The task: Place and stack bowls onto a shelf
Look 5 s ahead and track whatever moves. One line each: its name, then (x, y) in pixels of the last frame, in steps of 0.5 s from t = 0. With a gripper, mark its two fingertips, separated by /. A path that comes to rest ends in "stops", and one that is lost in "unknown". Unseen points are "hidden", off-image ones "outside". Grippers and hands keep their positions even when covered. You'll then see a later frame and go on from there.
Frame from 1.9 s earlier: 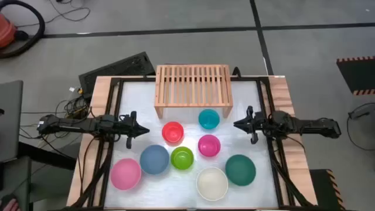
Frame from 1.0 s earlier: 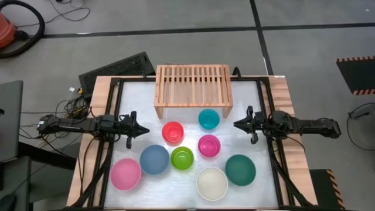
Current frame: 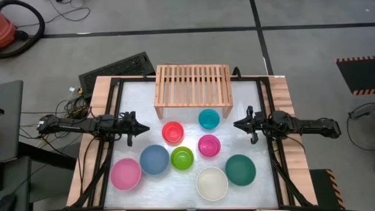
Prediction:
robot's left gripper: (150, 129)/(150, 129) (150, 126)/(150, 126) (150, 122)/(150, 122) (145, 108)/(145, 108) (142, 110)/(141, 111) (154, 111)/(153, 119) (155, 135)/(148, 142) (169, 129)/(162, 135) (168, 131)/(161, 137) (158, 142)/(156, 150) (154, 147)/(152, 153)
robot's right gripper: (234, 125)/(233, 123) (234, 125)/(233, 123) (234, 125)/(233, 123) (235, 122)/(234, 122) (237, 118)/(236, 118) (236, 117)/(235, 116) (236, 117)/(235, 116) (235, 118)/(234, 117) stops

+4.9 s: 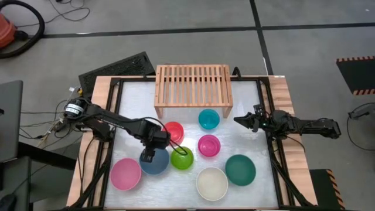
large blue bowl: (155, 159) (154, 164) (169, 126) (182, 82) (186, 65) (186, 66) (188, 66) (190, 67) stops
robot's left gripper: (155, 145)/(153, 153) (155, 152)/(155, 152) (166, 127)/(166, 127) (172, 69)/(172, 69) (178, 67)/(178, 67) (176, 63)/(176, 63) (178, 66)/(178, 66) (180, 66)/(180, 66) (179, 64)/(181, 65) (179, 62)/(185, 63) (168, 64)/(173, 68)

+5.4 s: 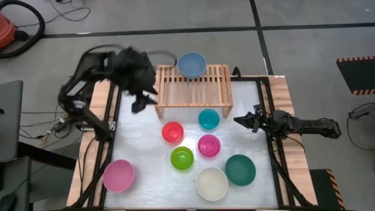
large light pink bowl: (119, 176) (119, 176) (119, 176) (119, 176) (119, 175) (124, 168) (145, 145) (163, 93) (171, 80) (180, 68) (188, 56)
robot's left gripper: (159, 95)/(159, 103) (144, 136)/(147, 144) (128, 161)/(136, 165) (128, 175)/(136, 176) (131, 180)/(135, 181) (139, 180)/(139, 180) (150, 159)/(150, 159) (166, 106)/(166, 106) (181, 58)/(181, 58) (184, 58)/(184, 58) (183, 70)/(183, 70)

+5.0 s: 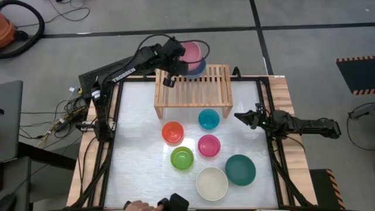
large light pink bowl: (188, 56) (190, 59) (190, 59) (192, 62) stops
robot's left gripper: (183, 70)/(183, 70) (183, 73)/(183, 73) (183, 73)/(183, 73) (186, 67)/(185, 70) (187, 65)/(187, 70) (187, 60)/(187, 60) (184, 53)/(184, 53) (183, 58)/(183, 58) (183, 62)/(183, 62) (180, 82)/(180, 83) (184, 134)/(180, 141)

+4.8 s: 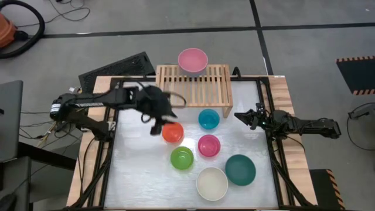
large white bowl: (212, 183) (212, 183) (212, 183) (212, 183) (212, 182) (212, 175) (208, 150) (199, 95) (194, 57) stops
robot's left gripper: (178, 119)/(176, 125) (193, 146)/(188, 152) (203, 166)/(197, 170) (201, 183)/(195, 183) (201, 180)/(198, 180) (200, 182)/(200, 182) (197, 165)/(197, 165) (192, 104)/(192, 104) (190, 65)/(190, 65) (186, 63)/(186, 63) (188, 65)/(188, 65)

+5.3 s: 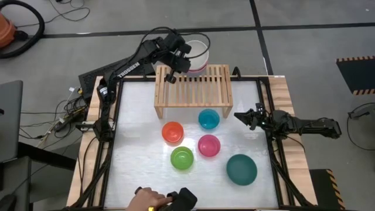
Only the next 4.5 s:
robot's left gripper: (188, 69)/(188, 69) (188, 68)/(188, 68) (188, 63)/(187, 66) (186, 57)/(186, 59) (194, 57)/(194, 57) (191, 38)/(191, 38) (149, 42)/(149, 42) (177, 50)/(177, 50) (185, 51)/(185, 51) (183, 56)/(183, 56)

